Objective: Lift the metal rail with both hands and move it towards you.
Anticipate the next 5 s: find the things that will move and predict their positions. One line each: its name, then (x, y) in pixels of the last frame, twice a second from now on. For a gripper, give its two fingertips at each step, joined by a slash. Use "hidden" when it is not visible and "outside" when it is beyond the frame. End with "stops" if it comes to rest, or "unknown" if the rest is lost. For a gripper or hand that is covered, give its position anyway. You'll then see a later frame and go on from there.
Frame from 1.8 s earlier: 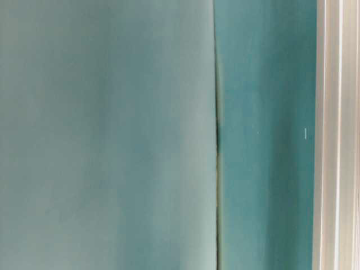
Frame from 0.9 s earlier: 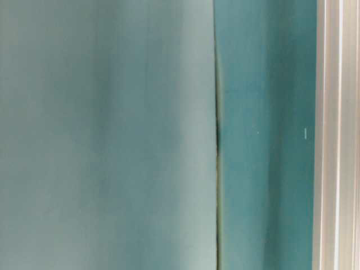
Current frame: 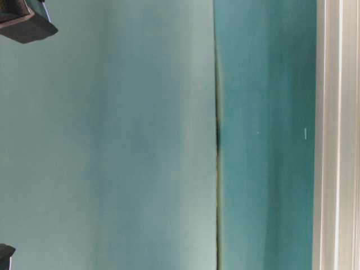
silver metal rail: (339, 135) (339, 135) (339, 135) (339, 135) (339, 135) (338, 135) (337, 135) (335, 135) (291, 135) (123, 134) (13, 133)

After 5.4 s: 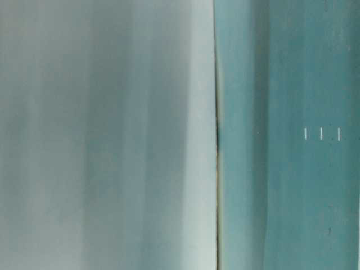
silver metal rail: hidden hidden hidden hidden (239, 134) (272, 134) (305, 135) (316, 135) (318, 136) stops

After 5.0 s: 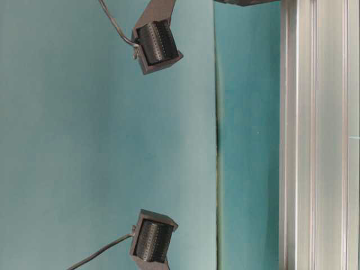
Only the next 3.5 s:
right gripper: outside outside outside outside (305, 3)/(297, 3) (232, 17)/(237, 5) (143, 16)/(152, 3) outside

